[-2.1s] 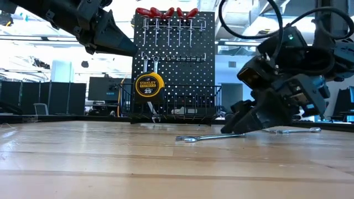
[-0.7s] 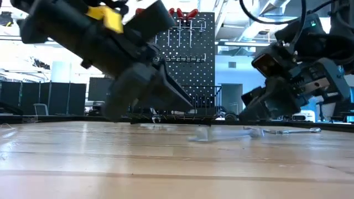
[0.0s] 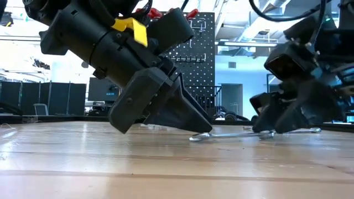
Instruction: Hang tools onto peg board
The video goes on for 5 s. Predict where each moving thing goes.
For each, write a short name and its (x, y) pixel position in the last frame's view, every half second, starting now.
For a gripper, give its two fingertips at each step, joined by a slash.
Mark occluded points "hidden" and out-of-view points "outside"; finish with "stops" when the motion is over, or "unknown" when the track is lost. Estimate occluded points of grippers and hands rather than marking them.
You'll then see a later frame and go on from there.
silver combination wrench: (232, 136) (227, 136) (222, 137) (220, 137) (220, 137) (226, 137) (228, 137) (227, 137) stops
robot's left gripper: (210, 116)/(212, 124) (210, 116)/(215, 121) (212, 117)/(218, 121) (217, 120)/(220, 124) (216, 121)/(219, 126) (215, 124)/(217, 127) (209, 131)/(211, 134) (212, 128)/(213, 131) (228, 118)/(233, 122) (227, 156)/(229, 159) (227, 144)/(227, 144)
robot's right gripper: (277, 133)/(256, 135) (253, 160)/(243, 157) (248, 158)/(244, 157) (247, 156)/(242, 155) (244, 151)/(240, 151) (233, 106)/(229, 107) (262, 115)/(247, 118) (261, 164)/(257, 162) (257, 158)/(256, 158) (254, 148)/(254, 148) (274, 86)/(273, 86)

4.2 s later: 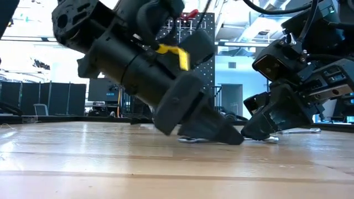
silver combination wrench: (228, 139) (226, 138) (225, 137) (223, 137) (220, 137) (234, 138) (234, 135) (232, 134) (231, 134) (227, 134) (222, 133)
robot's left gripper: (233, 139)/(239, 146) (221, 158)/(222, 159) (228, 138)/(228, 138) (232, 117)/(232, 117) (235, 106)/(235, 106) (240, 113)/(250, 116) (238, 108)/(252, 108) (216, 105)/(230, 102) (233, 116)/(249, 118) (226, 140)/(238, 141) (228, 152)/(230, 153)
robot's right gripper: (256, 157)/(256, 157) (256, 122)/(256, 122) (278, 93)/(277, 93) (264, 127)/(251, 126) (249, 158)/(245, 156) (252, 146)/(251, 145) (257, 99)/(250, 100) (282, 42)/(271, 46) (284, 42)/(273, 46) (291, 40)/(278, 45) (294, 43)/(281, 47)

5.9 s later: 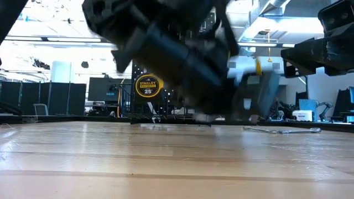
silver combination wrench: (227, 118) (216, 52) (190, 18) (189, 18) (189, 34) (194, 41) (198, 53) (176, 43) (160, 19) (161, 27) (160, 47)
robot's left gripper: (246, 111)/(248, 111) (239, 48)/(241, 48) (217, 16)/(218, 17) (215, 15)/(216, 16) (205, 10)/(215, 16) (188, 62)/(195, 61) (190, 61)/(191, 61) (176, 79)/(176, 79) (160, 26)/(160, 26) (168, 47)/(168, 47) (165, 58)/(165, 58)
robot's right gripper: (294, 49)/(281, 54) (274, 73)/(264, 78) (241, 27)/(231, 42) (224, 5)/(213, 25) (217, 27)/(216, 30) (223, 31)/(221, 33) (226, 40)/(225, 42) (230, 38)/(224, 47) (228, 45)/(222, 55) stops

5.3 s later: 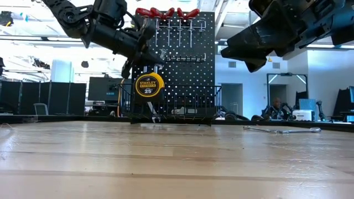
silver combination wrench: (160, 60) (158, 64) (161, 59) (161, 60) (160, 62) (159, 64) (159, 64) (159, 64) (159, 63) (164, 68) (167, 73)
robot's left gripper: (164, 61)/(164, 61) (162, 65)/(162, 65) (165, 61)/(165, 61) (162, 64)/(162, 64) (163, 64)/(163, 64) (164, 62)/(164, 62) (161, 68)/(161, 68) (164, 64)/(164, 64) (161, 65)/(161, 65) (157, 69)/(159, 66) (159, 64)/(162, 59)

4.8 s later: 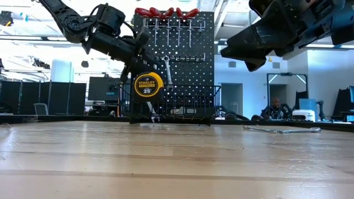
silver combination wrench: (264, 130) (264, 130) (264, 130) (251, 131) (219, 134) (192, 135) (192, 135) (189, 135) (192, 134) (187, 134) (180, 134)
robot's left gripper: (158, 69)/(161, 63) (153, 50)/(155, 46) (124, 43)/(125, 39) (127, 83)/(129, 80) (118, 81)/(119, 78) (117, 83)/(117, 81) (120, 80)/(121, 79) (134, 70)/(135, 70) (135, 83)/(133, 83) (162, 103)/(162, 107) (160, 138)/(165, 147)
robot's right gripper: (227, 44)/(221, 53) (238, 51)/(232, 58) (279, 101)/(275, 103) (249, 116)/(259, 117) (221, 134)/(223, 135) (192, 98)/(187, 96) (189, 145)/(181, 143) (185, 168)/(184, 168) (177, 133)/(177, 133) (172, 69)/(170, 73) (200, 19)/(190, 32)

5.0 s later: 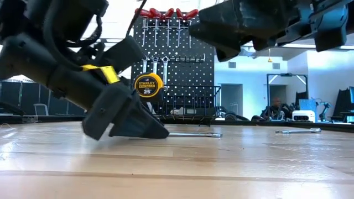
silver combination wrench: (180, 134) (175, 134) (169, 134) (166, 134) (165, 134) (164, 134) (166, 135) (173, 136) (177, 137) stops
robot's left gripper: (160, 138)/(165, 147) (157, 159)/(158, 160) (158, 138)/(158, 138) (159, 73)/(159, 73) (140, 76)/(140, 76) (123, 101)/(121, 102) (131, 133)/(129, 142) (133, 142)/(131, 148) (139, 156)/(136, 163) (130, 163)/(127, 171) (130, 164)/(126, 172)
robot's right gripper: (200, 19)/(190, 32) (209, 21)/(196, 33) (198, 88)/(191, 95) (172, 126)/(171, 125) (148, 150)/(150, 145) (156, 161)/(156, 161) (151, 154)/(151, 154) (148, 137)/(148, 137) (146, 134)/(146, 133) (144, 126)/(144, 126) (141, 92)/(142, 95)

